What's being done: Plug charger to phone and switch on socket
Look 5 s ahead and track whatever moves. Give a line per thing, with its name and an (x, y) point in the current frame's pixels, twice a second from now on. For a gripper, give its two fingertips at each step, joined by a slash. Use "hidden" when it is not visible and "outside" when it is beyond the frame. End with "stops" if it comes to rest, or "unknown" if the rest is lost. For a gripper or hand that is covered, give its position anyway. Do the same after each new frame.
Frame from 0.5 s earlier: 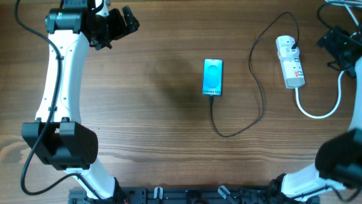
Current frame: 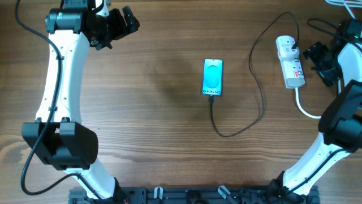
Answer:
robot's right gripper: (307, 59)/(324, 79) (300, 57)/(316, 77) (300, 59)/(316, 79) (297, 60)/(314, 79) (306, 48)/(329, 71) (275, 86)/(298, 107) (271, 75)/(298, 83) (257, 105)/(290, 96) (256, 106)/(287, 102) stops

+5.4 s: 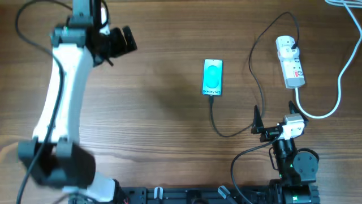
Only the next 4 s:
robot's left gripper: (107, 54)/(134, 44) (91, 120)/(121, 114) (95, 112)/(125, 110) (94, 108)/(125, 108) (89, 109)/(120, 108) stops

